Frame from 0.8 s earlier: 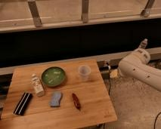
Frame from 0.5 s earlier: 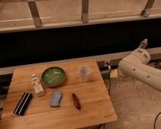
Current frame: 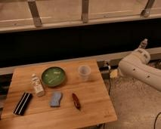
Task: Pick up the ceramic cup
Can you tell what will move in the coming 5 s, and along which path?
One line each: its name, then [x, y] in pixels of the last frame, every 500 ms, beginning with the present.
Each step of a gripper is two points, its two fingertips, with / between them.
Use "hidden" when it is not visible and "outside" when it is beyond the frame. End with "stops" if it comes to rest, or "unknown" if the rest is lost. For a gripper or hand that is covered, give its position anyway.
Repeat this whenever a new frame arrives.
robot gripper with yellow fingers: [110, 77]/[120, 75] [110, 76]/[120, 74] [110, 76]/[120, 74] [108, 75]/[118, 73] [100, 71]/[110, 69] [95, 68]/[105, 66] [92, 70]/[103, 68] [89, 72]/[101, 70] [85, 72]/[97, 71] [86, 72]/[94, 72] [89, 73]/[91, 74]

